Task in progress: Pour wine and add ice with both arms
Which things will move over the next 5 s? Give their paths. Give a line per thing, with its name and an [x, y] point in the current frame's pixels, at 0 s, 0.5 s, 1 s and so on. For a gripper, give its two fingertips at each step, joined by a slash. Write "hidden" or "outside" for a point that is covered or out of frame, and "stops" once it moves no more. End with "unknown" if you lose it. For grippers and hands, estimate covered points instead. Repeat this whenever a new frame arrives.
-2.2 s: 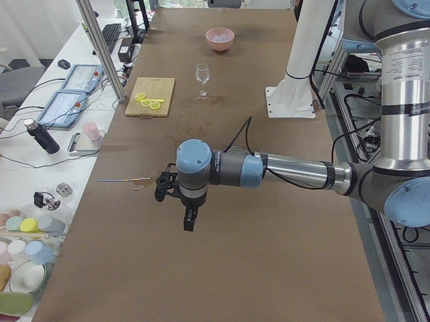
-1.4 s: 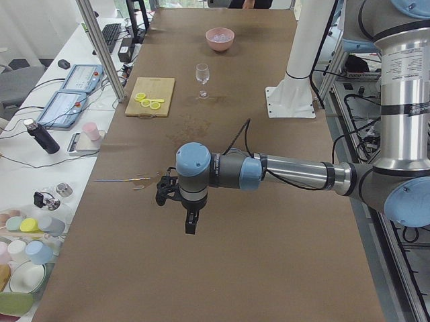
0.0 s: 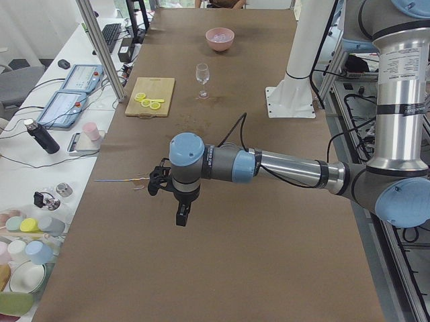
robot's left gripper: [184, 223]/[190, 199] [183, 223]/[189, 199] [180, 182]/[182, 161] [183, 148]/[183, 130] [197, 140]/[194, 125] [203, 149]/[199, 135] [204, 161]/[199, 148] [200, 165]/[194, 151] [198, 168]/[192, 155] [196, 171]/[190, 159] [192, 173]/[186, 160]

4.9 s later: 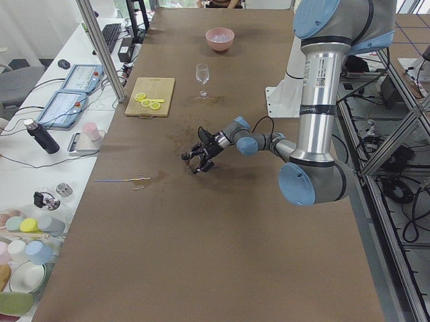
steel jigger: [187, 163] [187, 163] [187, 163] [186, 153] [185, 140] [183, 127] [188, 100] [195, 75] [199, 70] [204, 66] [207, 63]
robot's left gripper: [193, 173]/[187, 161] [187, 170]/[181, 158] [186, 172]/[180, 161] [185, 173]/[181, 163] [182, 162]/[181, 159] [179, 135]/[178, 132] [178, 102]/[178, 99] [189, 82]/[190, 80] [204, 78]/[206, 76] [204, 72]/[206, 70] [205, 68]/[207, 66]

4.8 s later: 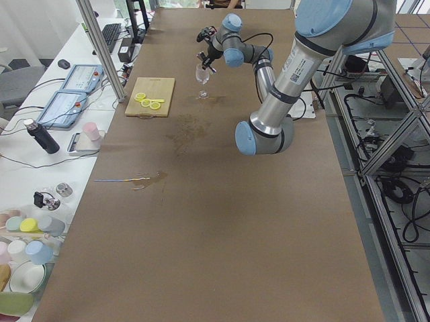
steel jigger: [206, 63] [208, 63] [210, 63] [211, 62] [212, 61] [213, 60] [212, 56] [212, 57] [212, 59] [209, 63] [201, 70]
robot's left gripper: [204, 69]/[206, 67] [206, 68]/[208, 66] [209, 71]/[211, 69] [210, 68]/[212, 67] [210, 67]/[212, 66] [211, 69]/[214, 68] [212, 65]/[214, 64] [210, 65]/[213, 65] [210, 67]/[212, 67] [208, 71]/[210, 69] [200, 76]/[201, 74]

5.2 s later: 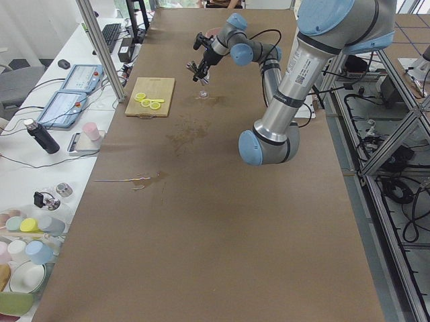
steel jigger: [198, 73] [194, 95] [193, 112] [193, 127] [195, 133] [196, 138] [197, 141] stops
robot's left gripper: [194, 82]/[195, 79] [189, 102]/[189, 100] [188, 118]/[187, 115] [188, 136]/[187, 134] [190, 146]/[188, 143] [191, 146]/[190, 143] [193, 149]/[190, 141] [196, 145]/[192, 133] [203, 139]/[199, 126] [206, 124]/[205, 111] [195, 123]/[196, 111]
robot's right gripper: [208, 4]/outside [210, 4]/outside [215, 16]/[214, 11] [217, 23]/[216, 18] [218, 25]/[216, 20] [218, 25]/[216, 21] [218, 25]/[216, 21] [217, 25]/[216, 21] [217, 25]/[216, 21] [218, 27]/[216, 22] [220, 36]/[217, 30]

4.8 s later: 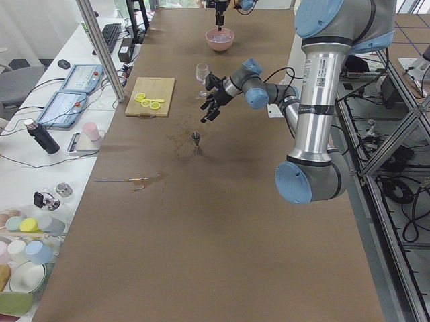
clear ice cube: [220, 38] [220, 38] [220, 38] [220, 38] [220, 38] [220, 38] [217, 35] [213, 30] [209, 31] [207, 41] [205, 50]
robot's left gripper: [201, 122]/[201, 110] [192, 123]/[194, 111] [190, 122]/[192, 111] [190, 122]/[192, 111] [190, 122]/[192, 110] [189, 122]/[191, 111] [189, 122]/[191, 111] [182, 125]/[185, 113] [163, 141]/[169, 127] [162, 157]/[168, 143] [159, 167]/[164, 152]
robot's right gripper: [219, 31]/[217, 26] [220, 38]/[217, 32] [220, 39]/[217, 33] [220, 39]/[218, 35] [220, 39]/[218, 35] [219, 40]/[218, 37] [219, 38]/[218, 36] [214, 32]/[214, 30] [204, 26]/[204, 25] [200, 34]/[200, 33] [203, 49]/[203, 48]

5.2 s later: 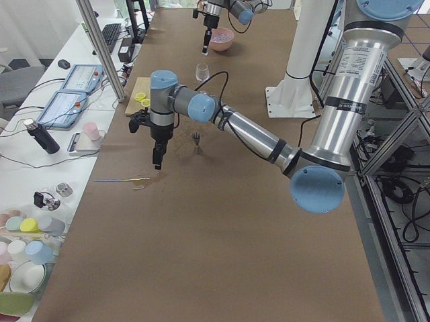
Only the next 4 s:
clear ice cube: [204, 54] [203, 58] [203, 63] [203, 70] [202, 77] stops
robot's left gripper: [158, 169]/[163, 154] [158, 171]/[163, 156] [158, 172]/[163, 157] [158, 172]/[163, 157] [155, 176]/[162, 160] [151, 194]/[159, 175] [154, 219]/[161, 196] [163, 235]/[168, 211] [168, 240]/[173, 216]
robot's right gripper: [204, 53]/[204, 52] [203, 59]/[203, 58] [202, 61]/[202, 60] [203, 60]/[203, 57] [199, 47]/[200, 43] [198, 25]/[198, 21] [205, 11]/[205, 7] [212, 6]/[211, 2] [210, 1]/outside

